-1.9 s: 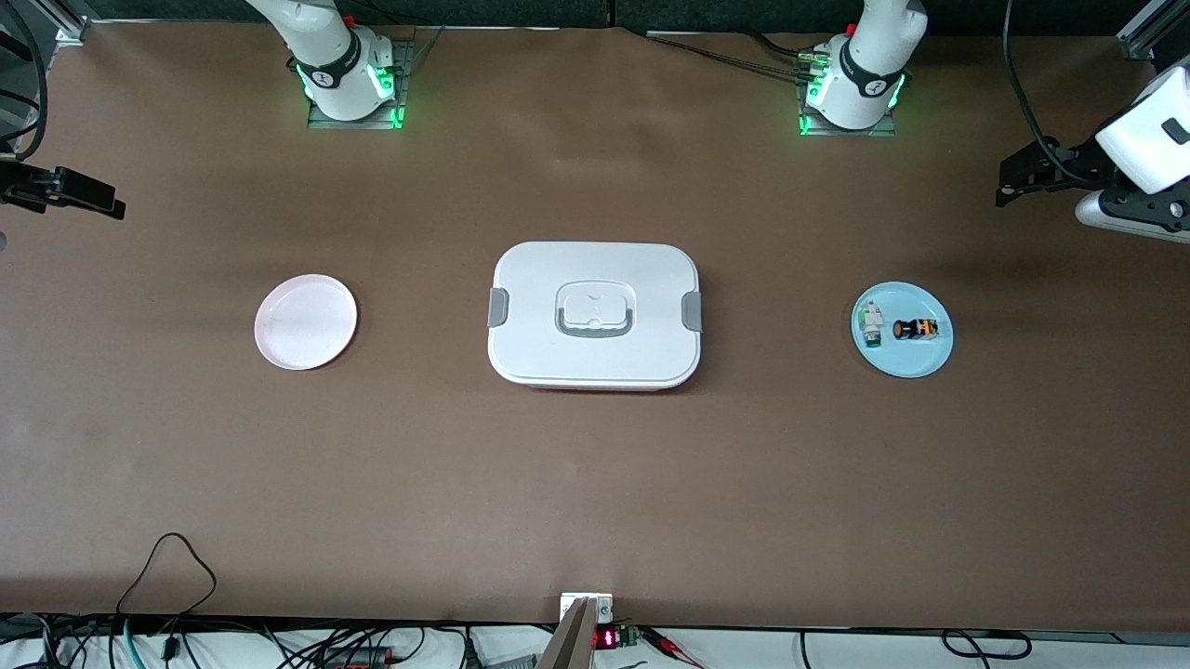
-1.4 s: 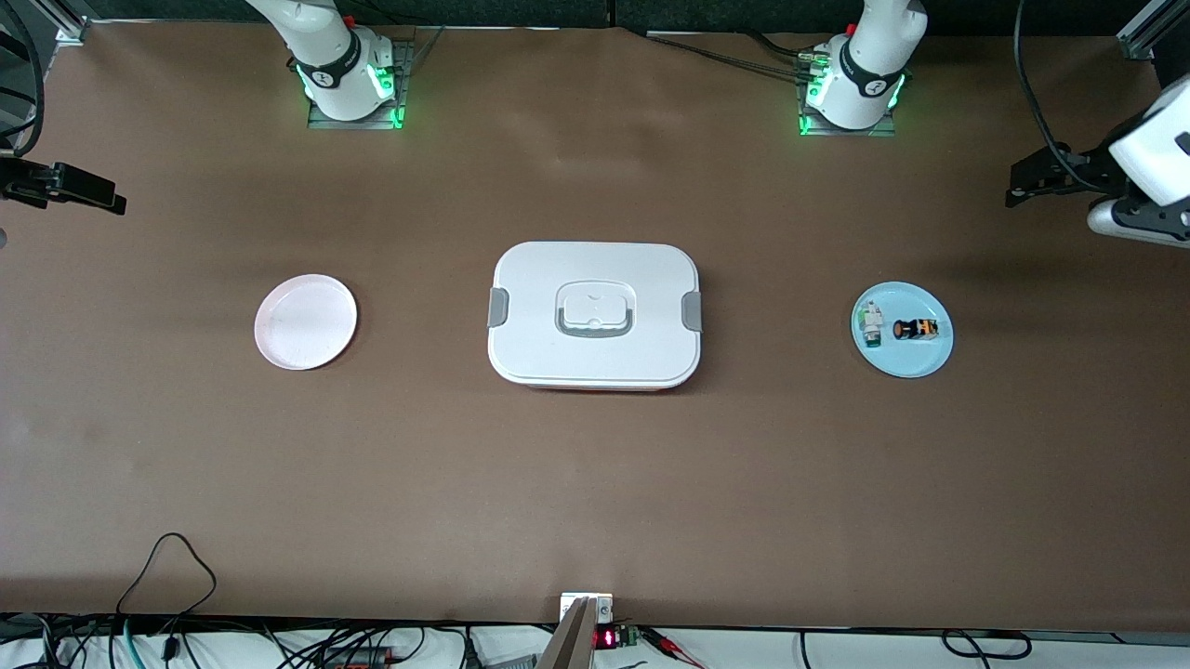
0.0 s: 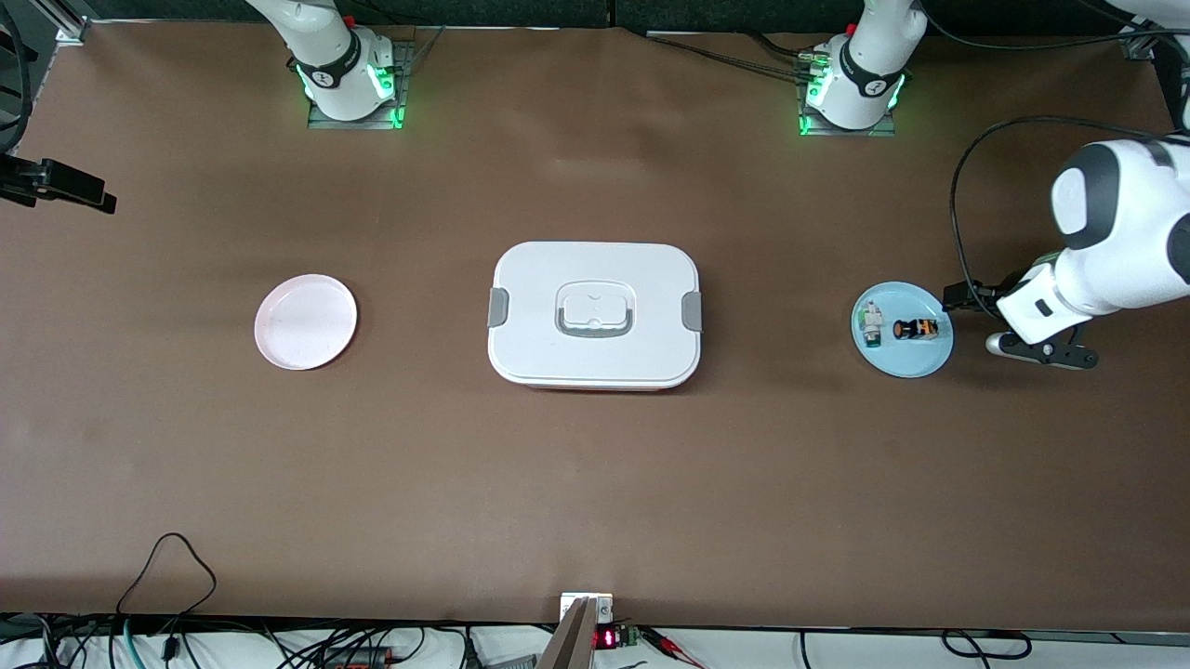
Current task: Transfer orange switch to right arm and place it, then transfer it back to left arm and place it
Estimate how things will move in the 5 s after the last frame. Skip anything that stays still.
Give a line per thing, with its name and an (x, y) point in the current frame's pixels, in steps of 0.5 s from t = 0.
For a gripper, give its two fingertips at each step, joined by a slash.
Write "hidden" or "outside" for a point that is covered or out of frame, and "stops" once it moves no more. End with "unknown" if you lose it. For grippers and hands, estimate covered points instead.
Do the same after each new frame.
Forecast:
orange and black switch: (915, 329) (915, 329) (915, 329) (915, 329) (915, 329) (915, 329) (913, 327) (915, 324) (913, 312) (882, 261) (805, 182)
robot's left gripper: (945, 307)/(1000, 317) (935, 317)/(987, 322) (912, 319)/(961, 318) (899, 322)/(946, 321) (892, 324)/(938, 323) (889, 326)/(930, 325) (892, 326)/(927, 330) (897, 328)/(933, 333) (901, 314)/(938, 321) (869, 253)/(905, 258) (798, 173)/(839, 167)
robot's right gripper: (38, 200)/(110, 206) (42, 204)/(113, 211) (34, 205)/(106, 213) (28, 205)/(101, 212) (31, 206)/(104, 213) (32, 206)/(104, 213) (32, 206)/(104, 213) (32, 206)/(104, 213) (43, 209)/(113, 214) (56, 219)/(125, 218) (98, 250)/(164, 247)

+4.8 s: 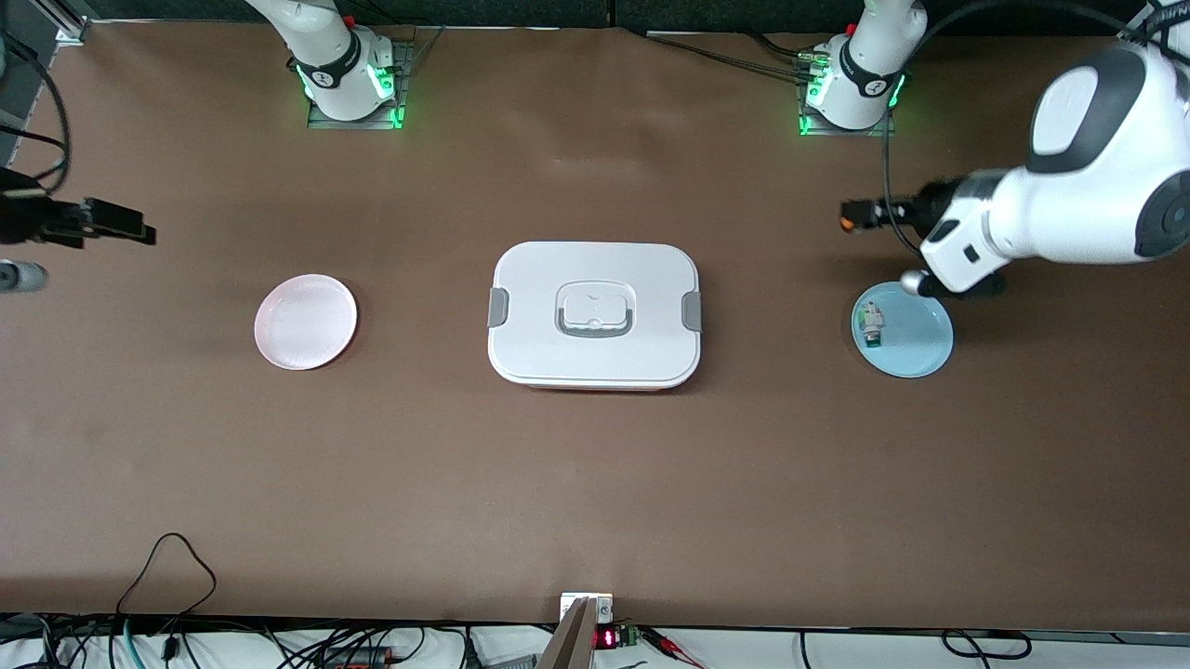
orange and black switch: (855, 217) (746, 140) (664, 122) (596, 134) (547, 143) (549, 144) stops
robot's left gripper: (844, 211)/(883, 211) (738, 125)/(778, 110) (613, 98)/(649, 65) (545, 158)/(571, 109) (523, 170)/(545, 118) (525, 173)/(547, 120) stops
robot's right gripper: (84, 240)/(150, 236) (86, 249)/(153, 249) (61, 242)/(129, 243) (146, 237)/(192, 225) (251, 228)/(268, 207) (348, 211)/(344, 181) (438, 208)/(428, 173) (497, 208)/(488, 171) (535, 194)/(531, 154) (555, 187)/(552, 150) (552, 174)/(548, 137)

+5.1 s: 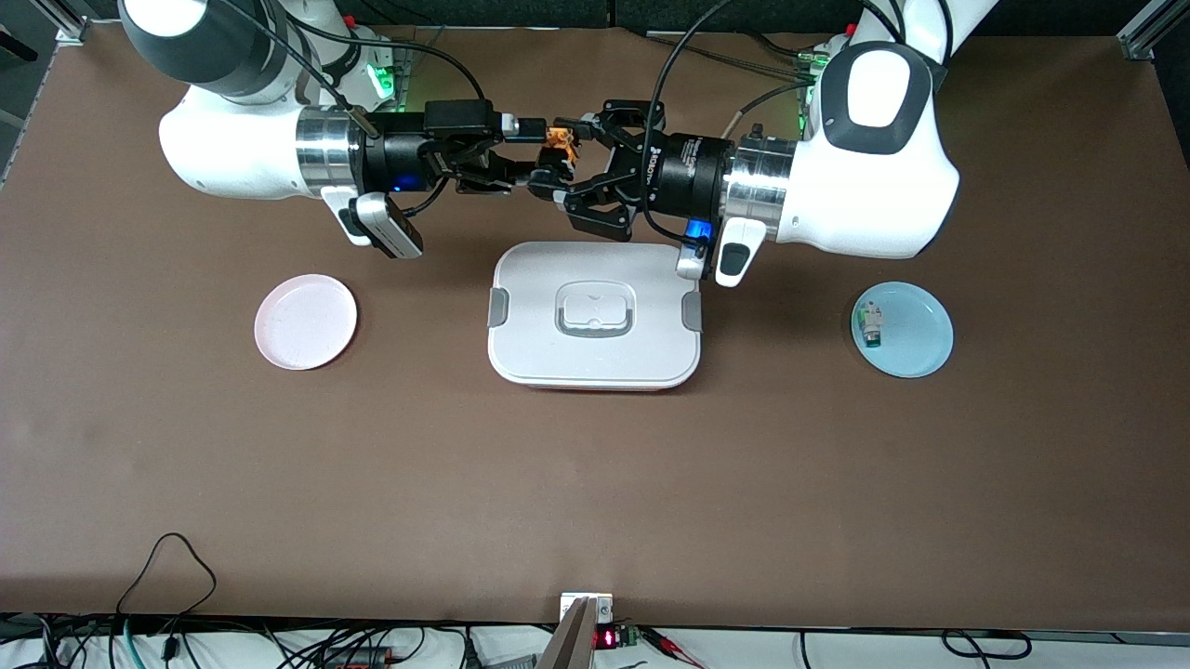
orange and black switch: (556, 151) (558, 152) (558, 152) (558, 152) (557, 154) (556, 155) (550, 161) (533, 175) (517, 189) (467, 221) (410, 255)
robot's left gripper: (532, 182)/(553, 129) (534, 184)/(554, 130) (534, 184)/(554, 130) (534, 184)/(554, 130) (534, 183)/(554, 129) (533, 183)/(554, 129) (540, 196)/(564, 123) (544, 201)/(569, 125) (577, 208)/(602, 133) (672, 175)/(716, 126) (778, 155)/(839, 140)
robot's right gripper: (551, 170)/(547, 132) (559, 165)/(550, 122) (565, 178)/(558, 135) (569, 177)/(562, 138) (573, 170)/(569, 148) (573, 170)/(569, 148) (572, 171)/(569, 148) (571, 173)/(567, 150) (540, 195)/(537, 172) (491, 224)/(493, 202) (416, 262)/(426, 244)

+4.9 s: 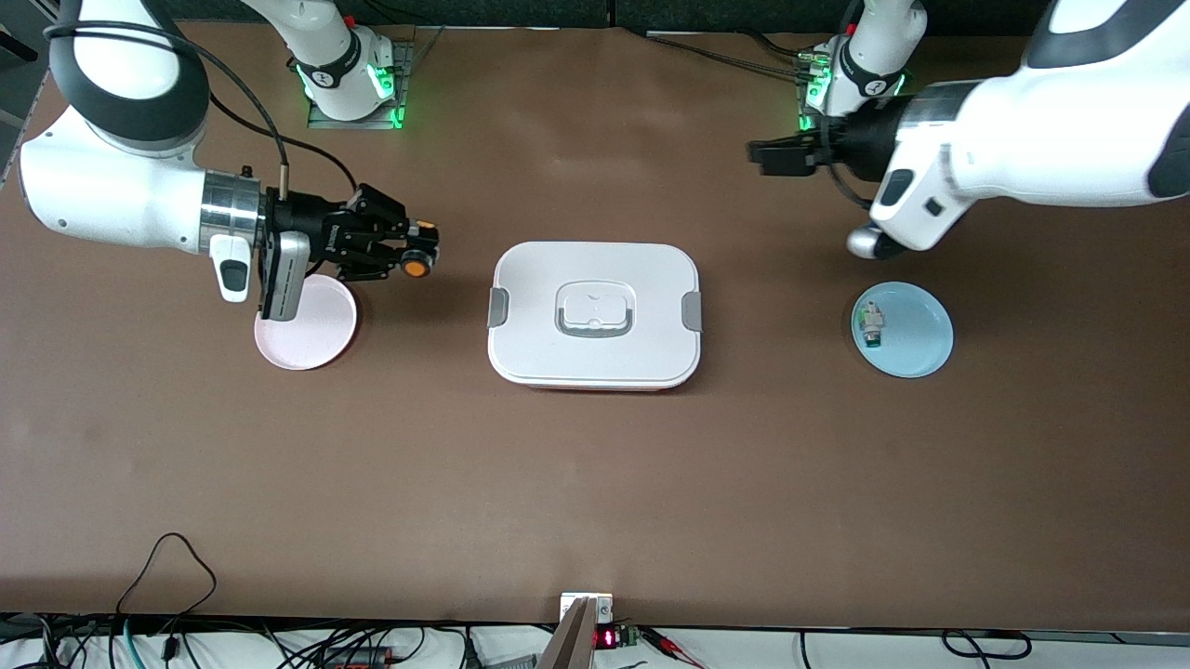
orange and black switch: (418, 251) (367, 274) (300, 307) (277, 322) (289, 324) (301, 320) stops
robot's left gripper: (753, 151)/(813, 129) (876, 174)/(944, 181) (942, 202)/(1020, 209) (968, 226)/(1046, 236) (966, 234)/(1043, 240) (973, 229)/(1050, 233) (975, 230)/(1051, 233) (980, 232)/(1057, 234) (975, 227)/(1052, 230) (962, 220)/(1038, 225) (953, 218)/(1028, 222)
robot's right gripper: (426, 258)/(435, 240) (364, 278)/(377, 261) (284, 316)/(294, 296) (263, 331)/(270, 311) (280, 338)/(285, 319) (291, 335)/(295, 317) (295, 332)/(297, 314) (299, 329)/(301, 312) (287, 347)/(295, 305) (232, 358)/(266, 312) (205, 341)/(260, 309)

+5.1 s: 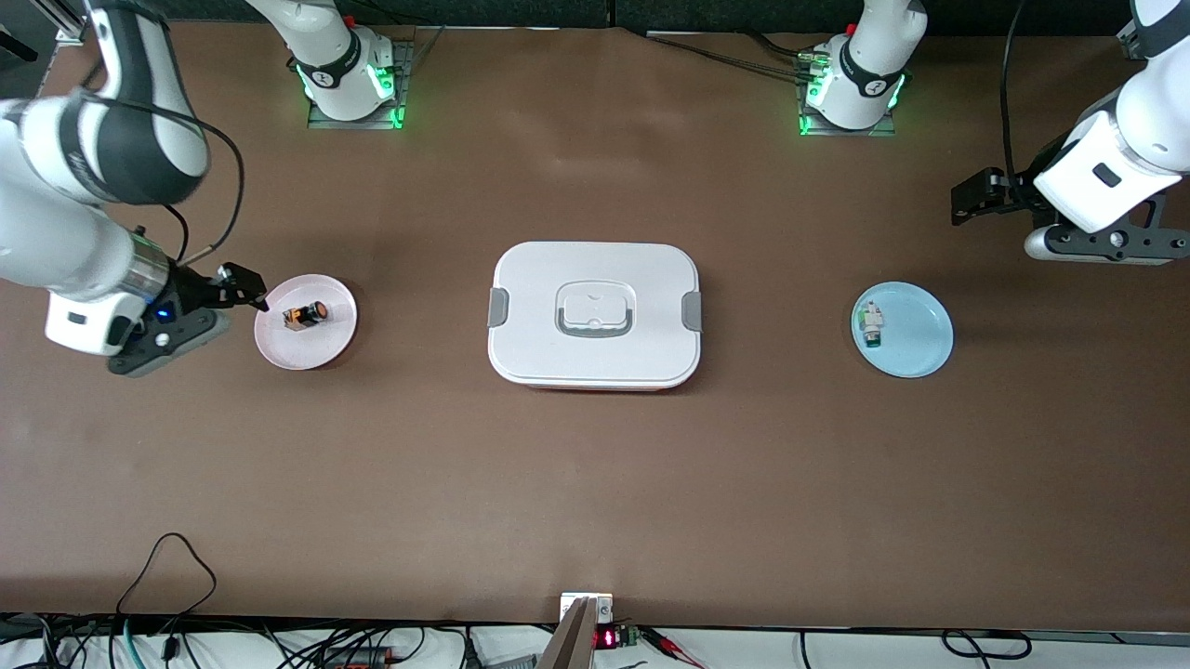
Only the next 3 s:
robot's right gripper: (203, 336)/(260, 307) (189, 281)/(254, 267) (159, 252)/(231, 239) (70, 263)/(151, 267) (37, 265)/(113, 275) (62, 271)/(135, 277) (61, 259)/(136, 264)

